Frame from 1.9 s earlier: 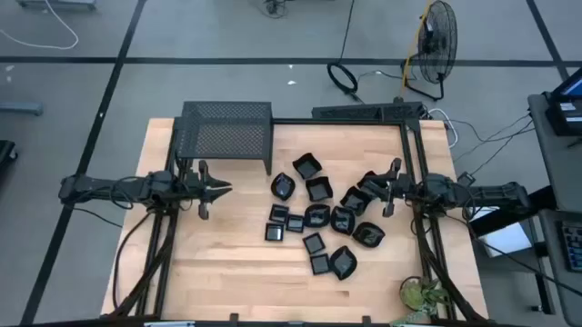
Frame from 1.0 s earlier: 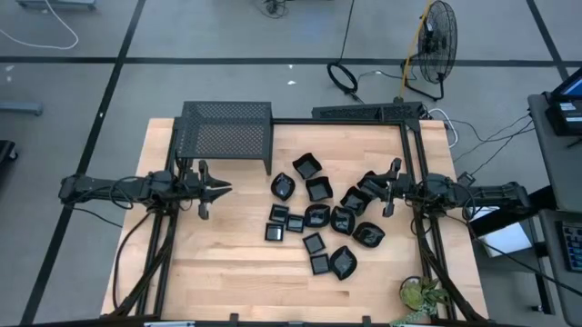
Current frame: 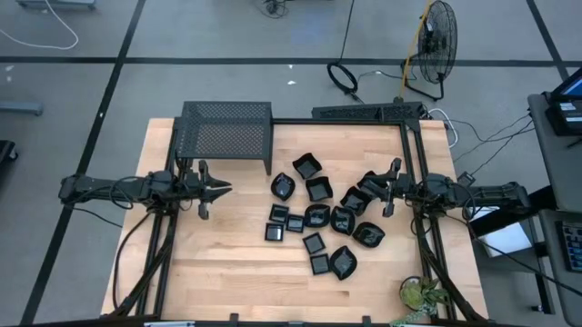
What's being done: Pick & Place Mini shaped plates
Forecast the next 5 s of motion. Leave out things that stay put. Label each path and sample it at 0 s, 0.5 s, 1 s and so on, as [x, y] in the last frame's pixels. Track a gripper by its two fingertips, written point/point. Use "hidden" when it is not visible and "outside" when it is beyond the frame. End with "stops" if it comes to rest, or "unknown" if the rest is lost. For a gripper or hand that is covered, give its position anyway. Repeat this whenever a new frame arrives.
robot's right gripper: [363, 186]/[364, 180] [363, 186]/[364, 180] [363, 186]/[364, 180] [363, 186]/[364, 180] [363, 186]/[364, 180] [363, 186]/[364, 180] [363, 186]/[364, 180] [363, 188]/[363, 184] [363, 187]/[363, 184] [365, 177]/[366, 174] [373, 165]/[379, 159]

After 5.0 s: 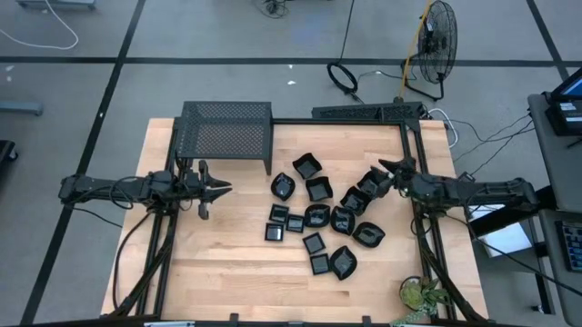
black square mini bowl: [371, 184] [371, 184] [370, 184] [362, 173] [353, 162] [349, 155] [331, 152] [315, 156] [306, 159] stops
robot's left gripper: [232, 185]/[232, 189] [232, 185]/[232, 189] [232, 185]/[232, 189] [232, 185]/[232, 189] [232, 185]/[232, 189] [232, 184]/[232, 188] [229, 174]/[229, 178] [269, 155]/[274, 166] [305, 152]/[308, 165] [299, 146]/[303, 155] [298, 146]/[301, 155]
robot's right gripper: [373, 165]/[380, 160] [379, 177]/[390, 173] [375, 179]/[382, 175] [374, 177]/[374, 177] [364, 156]/[364, 156] [360, 148]/[360, 148] [345, 143]/[345, 143] [318, 150]/[318, 150] stops

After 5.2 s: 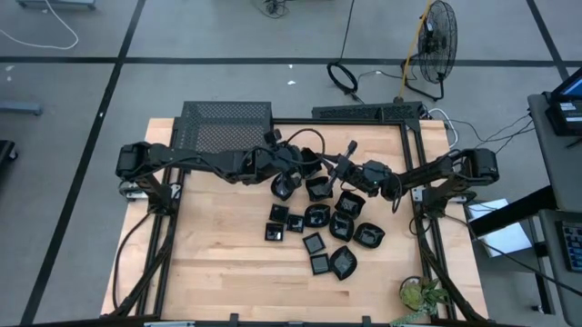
black square mini bowl: [306, 161] [305, 161] [282, 149] [231, 121] [212, 106] [211, 117] [213, 120] stops
robot's left gripper: [298, 147]/[301, 155] [298, 150]/[299, 150] [289, 144]/[289, 145] [220, 110]/[220, 110] [196, 100]/[196, 100] [200, 112]/[200, 112] [202, 117]/[203, 117] [197, 114]/[204, 115] [224, 120]/[229, 126] [262, 175]/[261, 184] [268, 205]/[268, 214]
robot's right gripper: [316, 153]/[316, 153] [315, 155]/[316, 153] [318, 168]/[325, 155] [330, 162]/[338, 151] [330, 161]/[338, 151] [330, 161]/[337, 151] [330, 161]/[337, 151] [330, 161]/[337, 151] [327, 163]/[334, 153] [333, 192]/[337, 182] [348, 196]/[353, 187]

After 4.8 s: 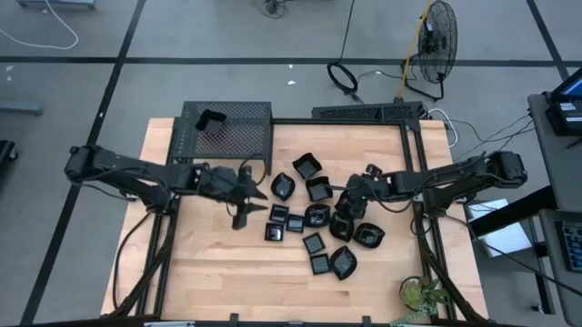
black square mini bowl: [350, 204] [350, 204] [350, 204] [350, 204] [348, 203] [345, 203] [341, 195] [332, 189] [325, 183] [324, 175] [325, 166]
robot's left gripper: [269, 199]/[268, 207] [269, 207]/[269, 215] [272, 208]/[271, 217] [272, 208]/[271, 216] [272, 208]/[271, 216] [272, 208]/[271, 216] [272, 208]/[272, 216] [273, 208]/[272, 216] [273, 208]/[272, 216] [275, 205]/[274, 214] [278, 165]/[282, 177]
robot's right gripper: [348, 194]/[353, 185] [349, 197]/[354, 188] [353, 199]/[357, 190] [351, 196]/[353, 191] [351, 195]/[352, 193] [347, 193]/[347, 193] [346, 184]/[346, 184] [337, 179]/[337, 178] [329, 172]/[329, 172] [329, 167]/[329, 167] [336, 156]/[336, 156]

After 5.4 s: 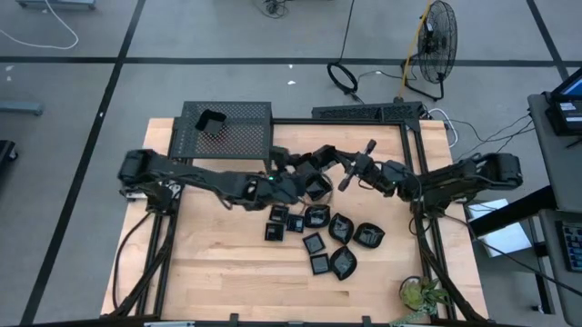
black square mini bowl: [326, 158] [325, 159] [323, 163] [322, 162] [322, 161] [321, 161] [319, 161] [316, 159] [309, 155] [267, 126] [225, 115]
robot's left gripper: [300, 153]/[303, 167] [313, 146]/[316, 159] [316, 148]/[320, 163] [312, 137]/[317, 152] [315, 146]/[319, 161] [311, 144]/[315, 158] [312, 145]/[315, 156] [314, 150]/[314, 151] [305, 142]/[305, 143] [260, 120]/[261, 120] [210, 107]/[210, 107]
robot's right gripper: [333, 150]/[333, 150] [331, 152]/[331, 151] [330, 155]/[331, 155] [332, 153]/[332, 153] [330, 154]/[330, 154] [327, 156]/[327, 156] [327, 156]/[327, 156] [326, 157]/[327, 157] [323, 165]/[330, 153] [323, 172]/[330, 158] [323, 172]/[329, 158]

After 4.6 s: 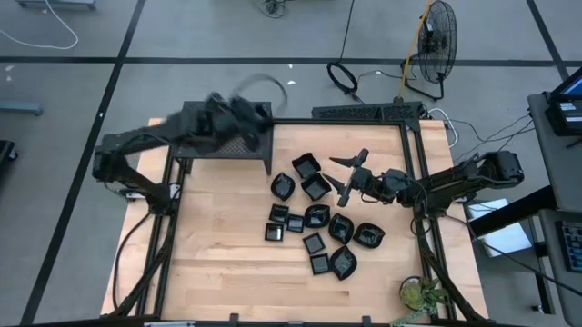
black square mini bowl: [257, 120] [217, 114] [216, 120] [216, 126] stops
robot's left gripper: [248, 111]/[248, 111] [209, 109]/[209, 109] [204, 116]/[204, 117] [200, 115]/[206, 117] [218, 110]/[224, 115] [228, 121]/[232, 127] [234, 124]/[239, 130] stops
robot's right gripper: [323, 172]/[330, 158] [323, 172]/[329, 159] [323, 172]/[329, 159] [323, 172]/[329, 159] [323, 172]/[329, 159] [320, 172]/[327, 162] [321, 187]/[327, 177] stops

